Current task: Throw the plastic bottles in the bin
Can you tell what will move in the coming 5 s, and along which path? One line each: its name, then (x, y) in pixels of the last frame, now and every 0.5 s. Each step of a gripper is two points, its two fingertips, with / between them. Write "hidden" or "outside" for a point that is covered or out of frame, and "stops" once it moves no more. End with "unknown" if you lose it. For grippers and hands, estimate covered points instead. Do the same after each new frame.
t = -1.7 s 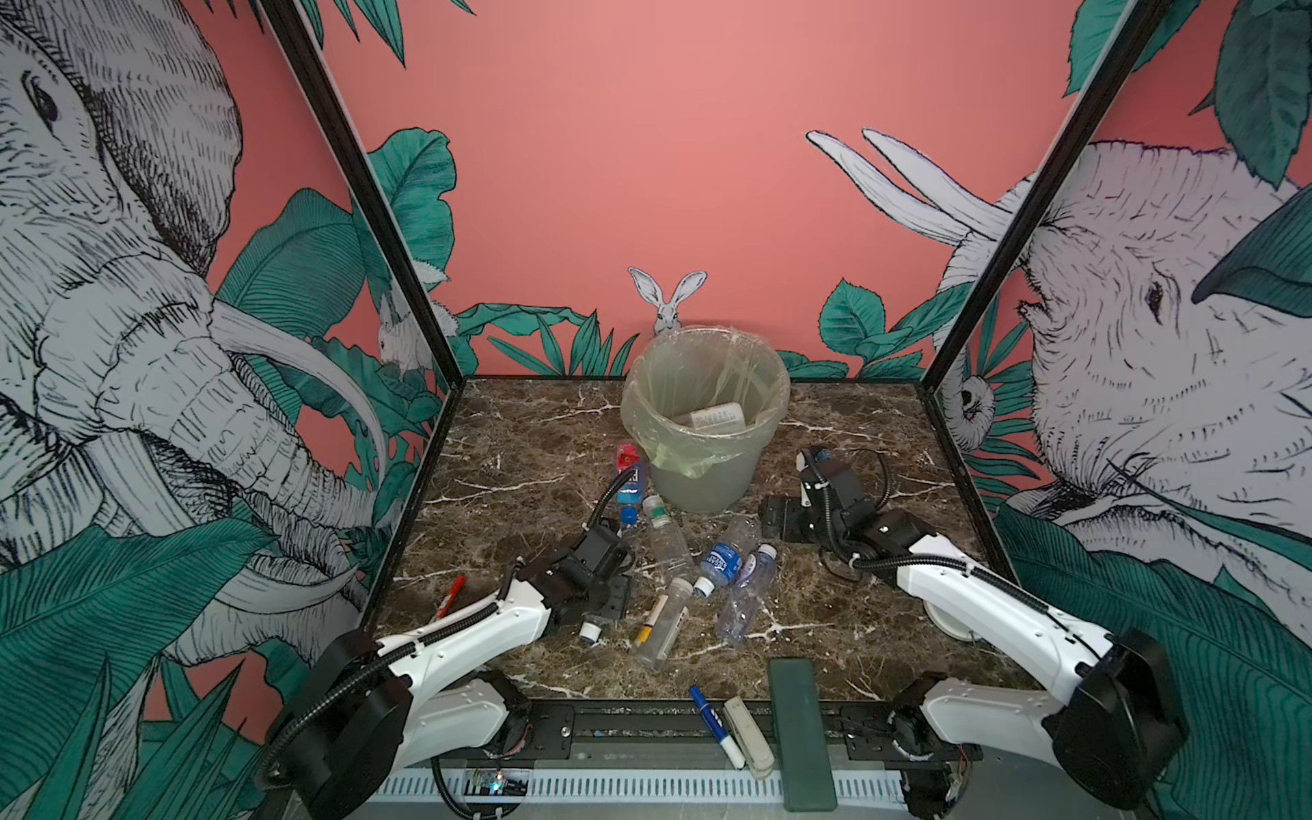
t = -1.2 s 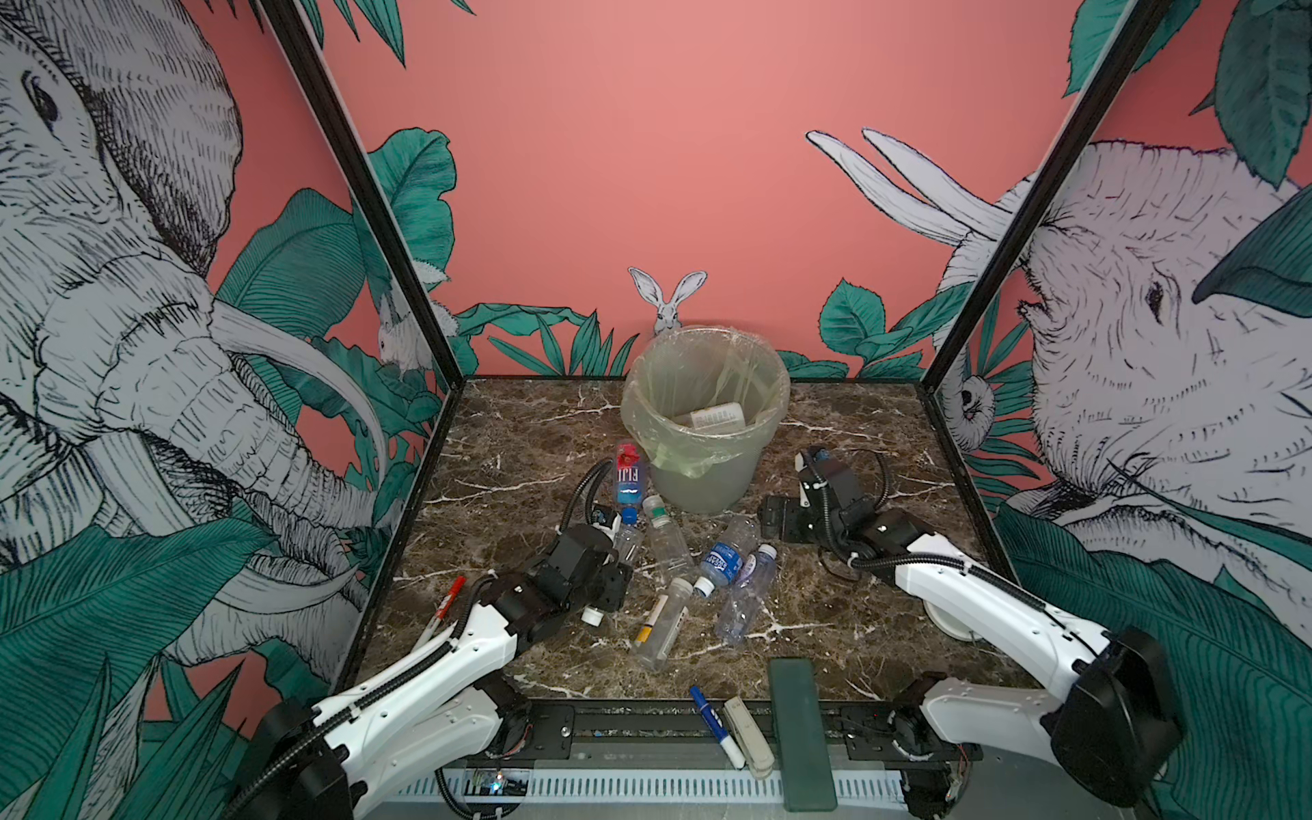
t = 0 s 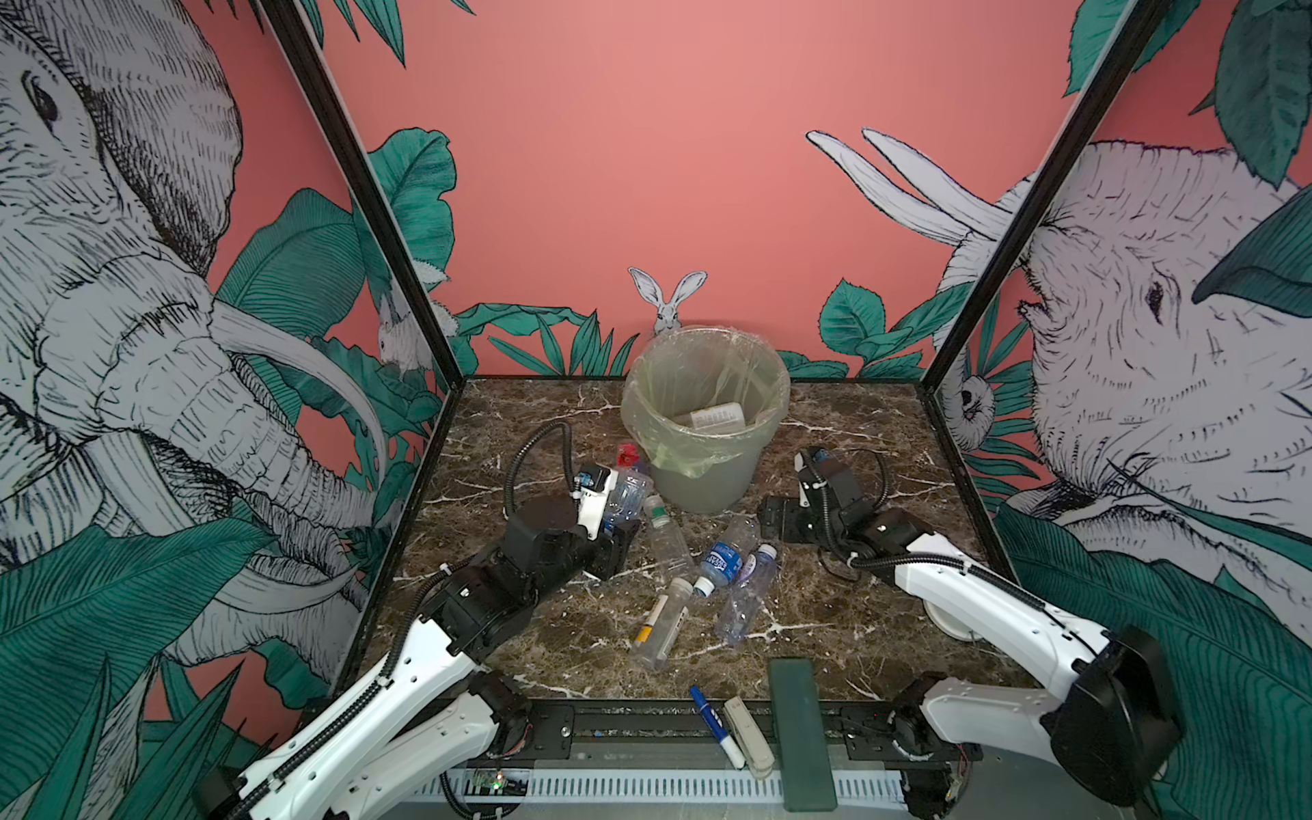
clear bottle with white cap: (617, 519) (635, 464) (669, 419) hidden hidden hidden hidden hidden hidden hidden hidden
left gripper: (629, 541)/(601, 529) (653, 483)/(620, 469) (683, 410)/(672, 386) (675, 385)/(689, 348) (635, 428)/(647, 389) (621, 461)/(627, 427) (628, 475)/(631, 444) (635, 483)/(636, 454) (640, 486)/(638, 458) (643, 486)/(629, 463) (634, 487)/(617, 465)

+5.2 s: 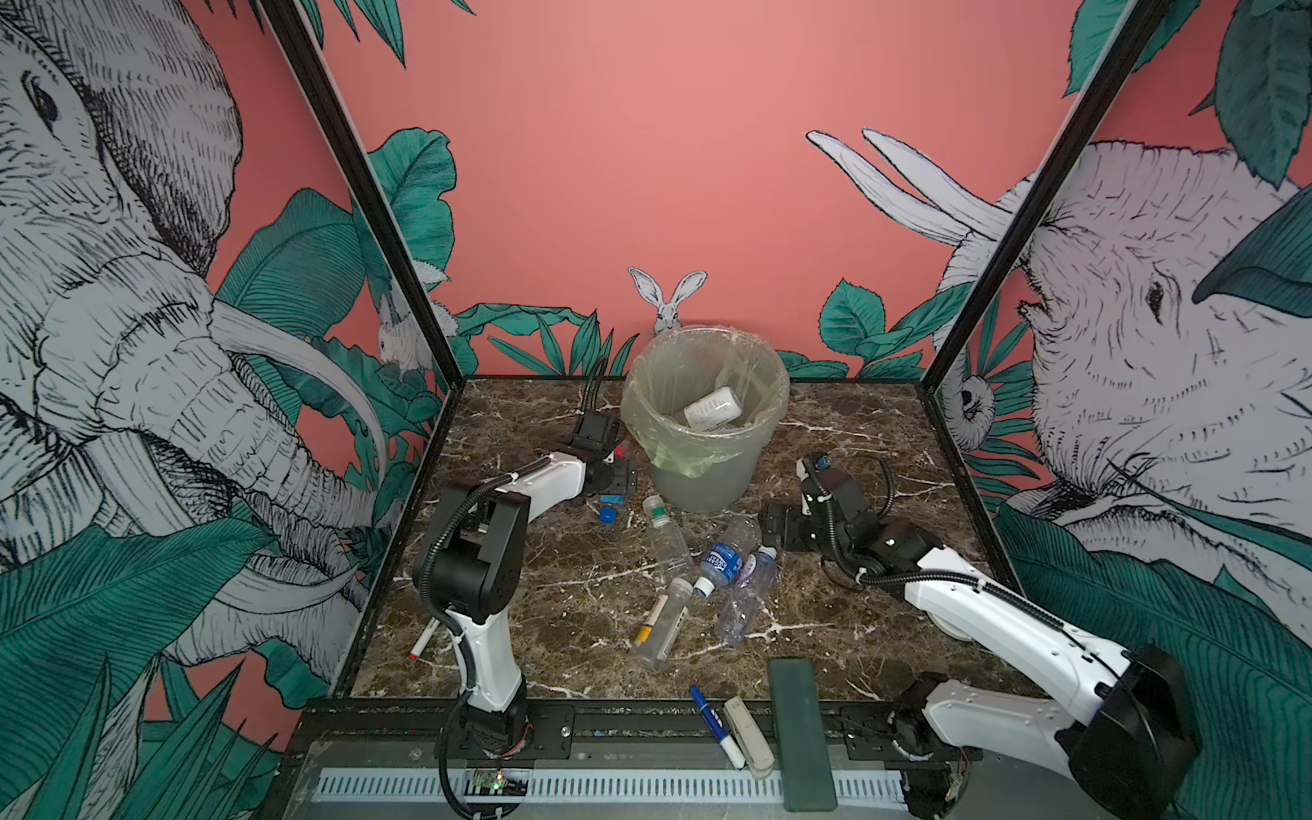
bottle with red and blue label and blue cap: (613, 480) (610, 480) (607, 483) (600, 488) (591, 483) (585, 480) (583, 468) (594, 408) (690, 382) (730, 405) (738, 410)
left gripper: (627, 488)/(611, 465) (625, 486)/(603, 468) (623, 488)/(597, 474) (615, 493)/(587, 483) (606, 494)/(579, 487) (599, 497)/(570, 491) (595, 489)/(566, 482) (609, 430)/(576, 422) (689, 365)/(705, 324) (658, 397)/(674, 353) (645, 447)/(662, 405)

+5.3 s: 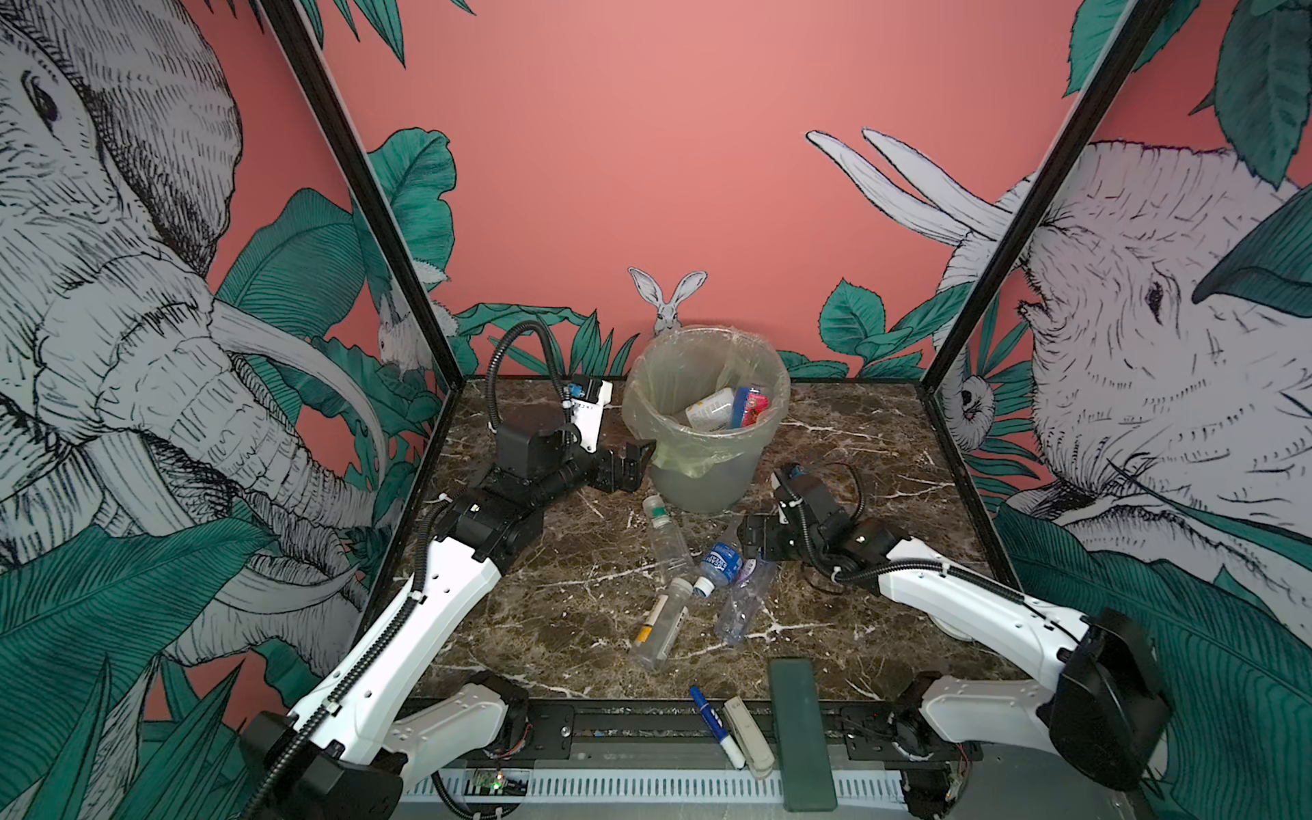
clear bottle with purple label: (748, 592) (748, 592) (741, 594) (736, 594) (740, 597) (746, 598) (754, 598) (769, 580) (780, 560) (790, 529) (786, 444)
left gripper: (640, 484)/(656, 443) (634, 536)/(650, 495) (641, 562)/(659, 525) (649, 569)/(666, 534) (650, 574)/(669, 537) (655, 580)/(671, 543) (659, 584)/(677, 548) stops
right gripper: (744, 556)/(738, 517) (738, 577)/(734, 538) (734, 595)/(732, 556) (730, 604)/(730, 567) (732, 609)/(735, 570) (735, 610)/(743, 576) (742, 609)/(757, 584) (753, 593)/(778, 581) (765, 574)/(793, 568) (776, 547)/(804, 541) (773, 464)/(800, 452)

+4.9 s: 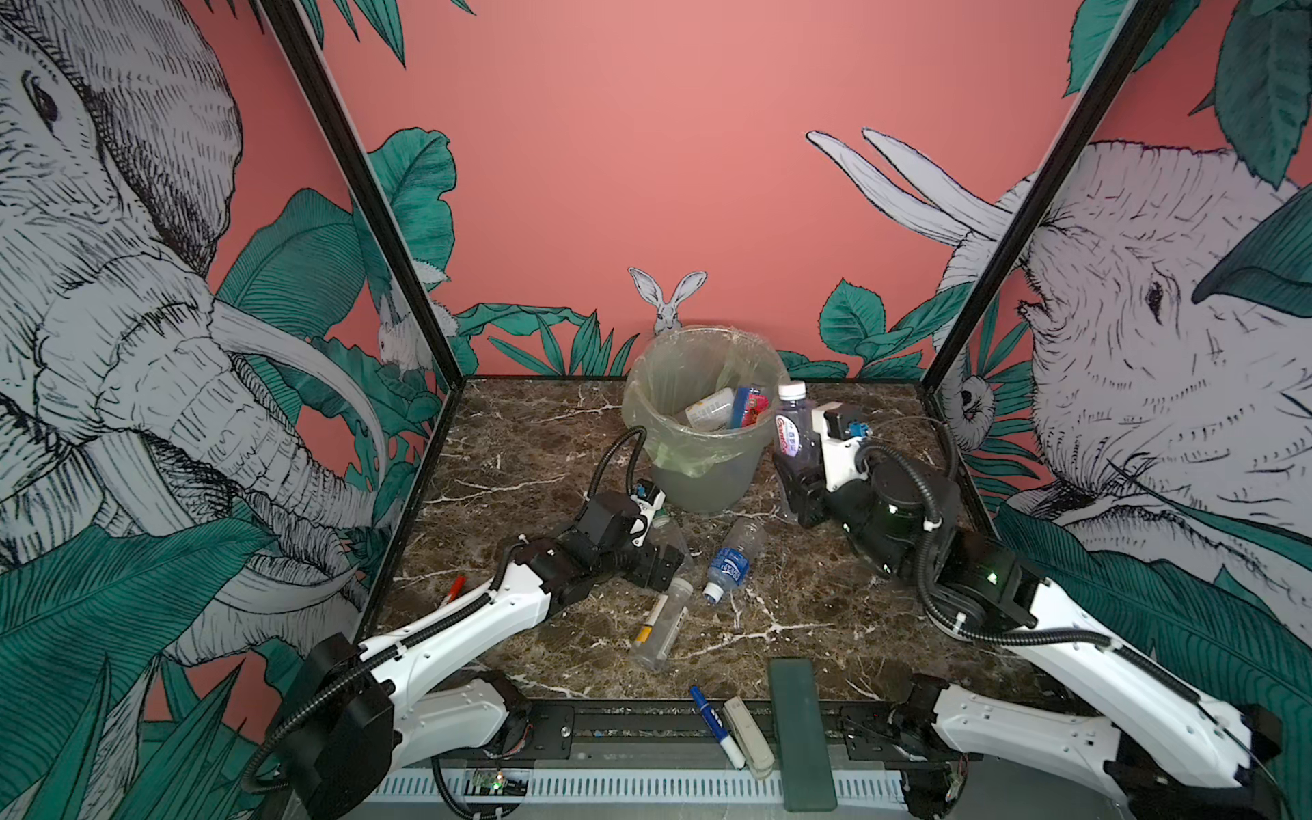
clear bottle with purple label: (797, 451) (713, 395) (700, 409) stops
left gripper: (664, 588)/(683, 553) (653, 594)/(671, 557) (650, 599)/(669, 560) (653, 606)/(671, 567) (658, 625)/(678, 588) (666, 642)/(685, 604) (670, 651)/(688, 612) (670, 655)/(688, 616) (664, 654)/(685, 615) (660, 652)/(665, 613) (652, 648)/(650, 609)
right gripper: (783, 480)/(814, 471) (708, 360)/(706, 321) (726, 364)/(719, 319) (743, 405)/(735, 360) (761, 470)/(755, 430) (777, 512)/(771, 473) (782, 539)/(776, 500) (781, 560)/(774, 519) (777, 568)/(769, 523) stops

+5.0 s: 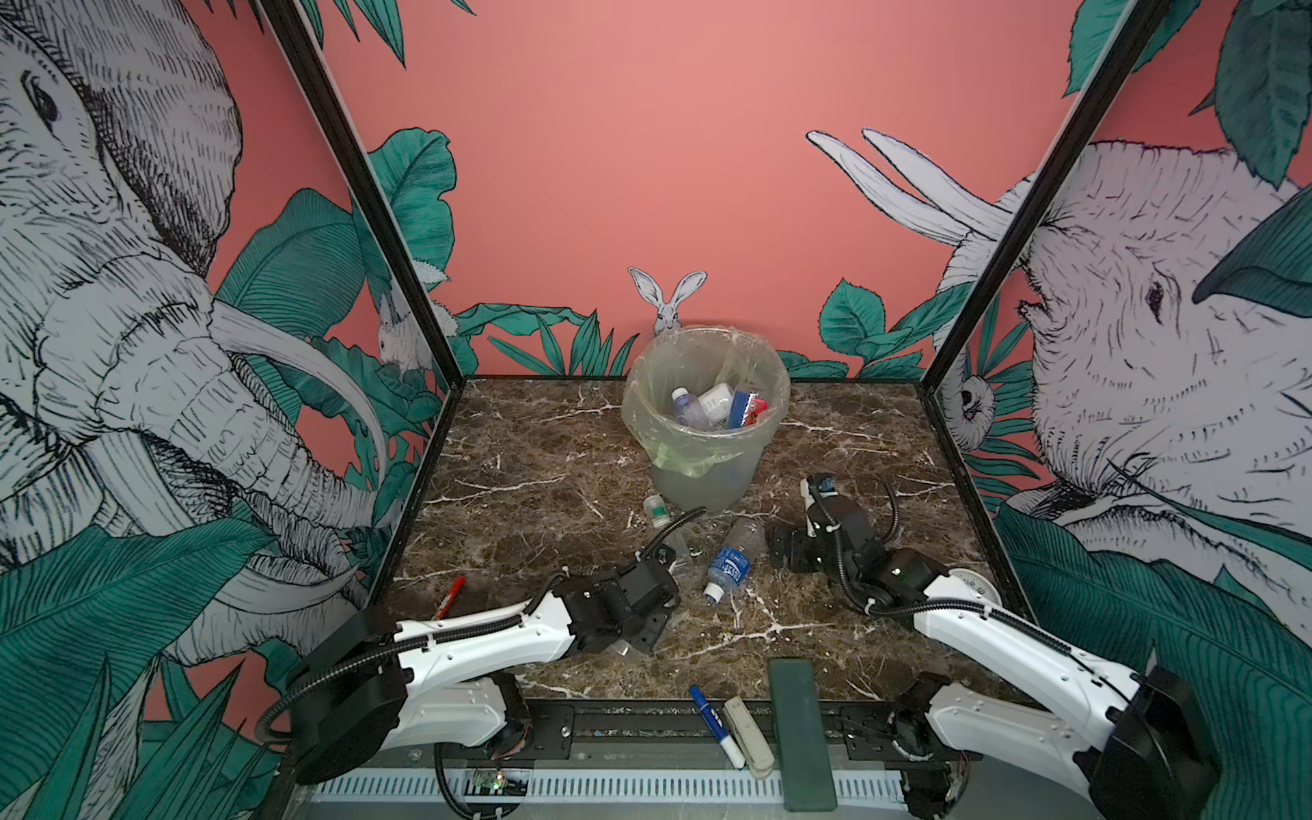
clear bottle with orange label: (642, 613) (624, 587) (611, 551) (657, 405) (703, 387) (712, 398) stops
left gripper: (652, 648)/(650, 609) (634, 618)/(618, 595) (622, 580)/(596, 565) (671, 428)/(642, 415) (692, 382)/(692, 350) (671, 411)/(682, 370) (642, 448)/(654, 406) (635, 501)/(649, 461) (632, 549)/(644, 511) (632, 558)/(646, 521) (634, 563)/(649, 524)
right gripper: (771, 568)/(765, 523) (766, 563)/(760, 520) (761, 556)/(755, 516) (758, 549)/(751, 510) (762, 544)/(756, 504) (757, 552)/(750, 511) (747, 565)/(739, 522) (736, 567)/(731, 526) (725, 570)/(722, 529) stops

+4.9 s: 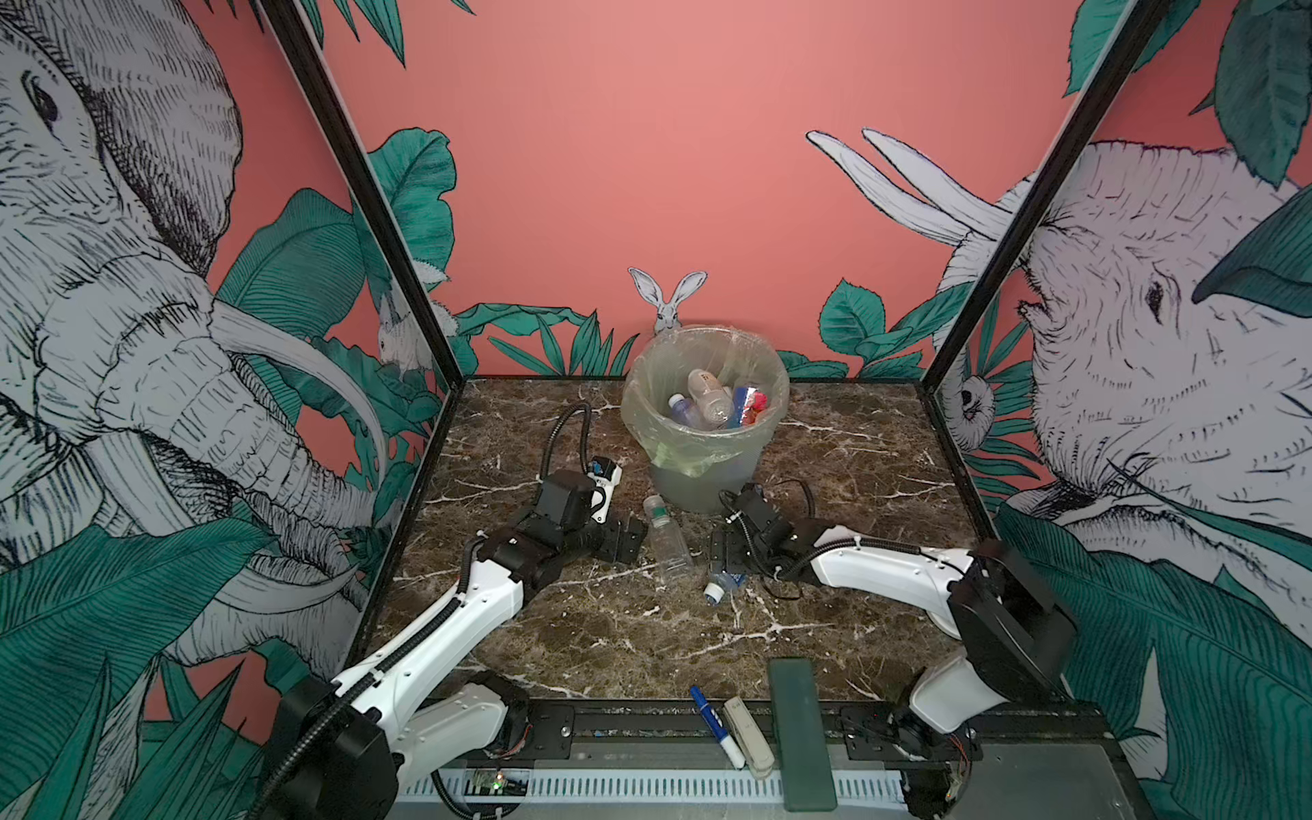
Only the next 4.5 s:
bottle with blue label and white cap: (732, 560) (737, 556) (745, 553) (754, 548) (776, 532) (796, 494) (780, 419) (754, 408) (734, 412) (734, 412)
left gripper: (633, 562)/(648, 523) (639, 572)/(655, 533) (639, 577)/(654, 538) (638, 580)/(652, 541) (641, 581)/(655, 542) (642, 582)/(656, 543) (642, 582)/(656, 543) (643, 584)/(657, 545) (647, 584)/(660, 546) (662, 574)/(670, 537)
right gripper: (713, 568)/(715, 531) (722, 571)/(732, 539) (731, 569)/(747, 543) (741, 565)/(763, 545) (763, 551)/(790, 539) (780, 517)/(811, 509) (763, 444)/(796, 435) (748, 398)/(762, 370) (743, 382)/(737, 336) (767, 459)/(761, 417)

